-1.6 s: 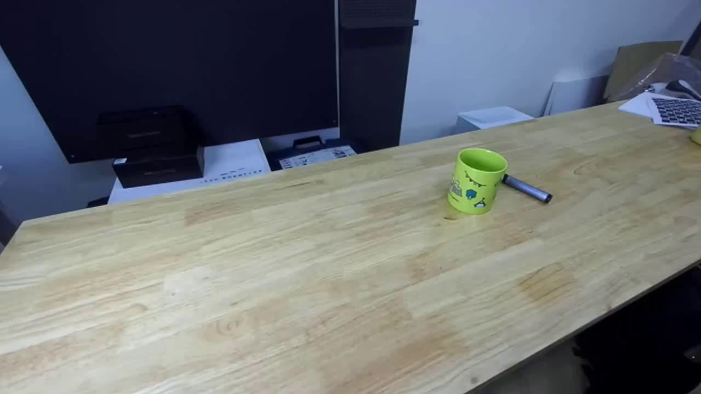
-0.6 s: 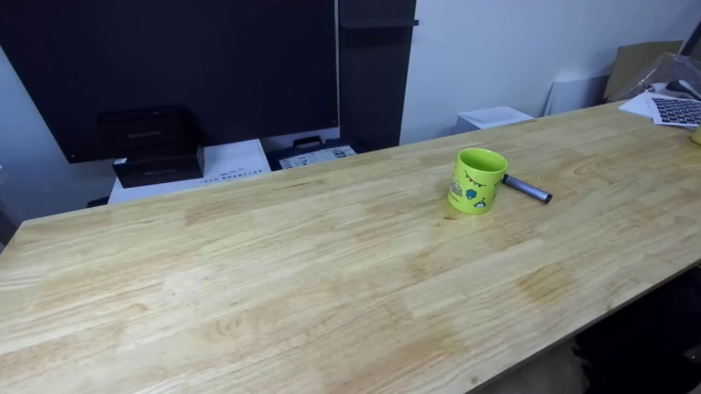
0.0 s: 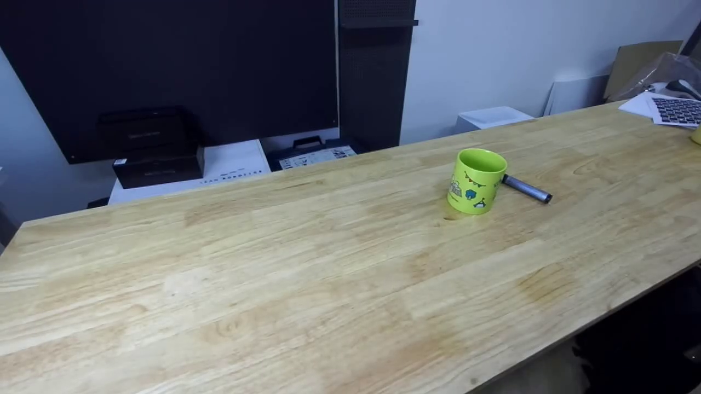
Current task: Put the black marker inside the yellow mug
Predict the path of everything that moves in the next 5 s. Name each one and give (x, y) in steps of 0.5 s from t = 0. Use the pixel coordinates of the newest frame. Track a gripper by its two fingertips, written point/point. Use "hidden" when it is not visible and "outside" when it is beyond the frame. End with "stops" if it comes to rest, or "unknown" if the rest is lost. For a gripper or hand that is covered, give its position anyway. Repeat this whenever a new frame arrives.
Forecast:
gripper: outside outside outside outside/(699, 40) outside/(674, 50) (628, 81)/(584, 98) (596, 102)/(556, 114) (564, 135)/(541, 149) (562, 147)/(546, 163) (578, 160)/(557, 175) (562, 172)/(537, 186)

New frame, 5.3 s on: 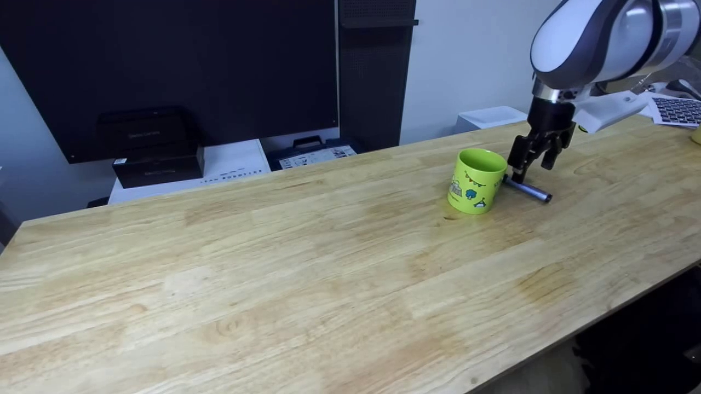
black marker: (522, 186) (524, 185) (523, 170) (520, 146) (530, 113) (531, 106) (524, 122) (538, 129) (543, 132) (548, 140) (552, 146)
gripper: (546, 168)/(519, 182) (528, 177)/(512, 185) (520, 181)/(514, 184) (511, 161)/(505, 163) (529, 104)/(522, 107) (531, 100)/(523, 102) (516, 126)/(510, 124) (536, 130)/(528, 129) (537, 134)/(528, 133) (540, 140)/(531, 139) (547, 151)/(538, 149)

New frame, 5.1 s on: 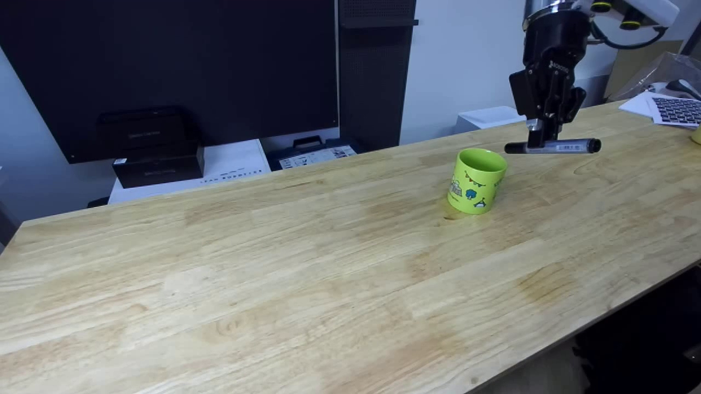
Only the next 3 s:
black marker: (553, 147) (534, 150) (514, 153) (494, 163) (486, 171) stops
gripper: (546, 151)/(537, 149) (530, 153)/(521, 152) (507, 159)/(499, 157) (503, 157)/(494, 155) (502, 146)/(477, 140) (503, 121)/(472, 122) (490, 95)/(463, 105)

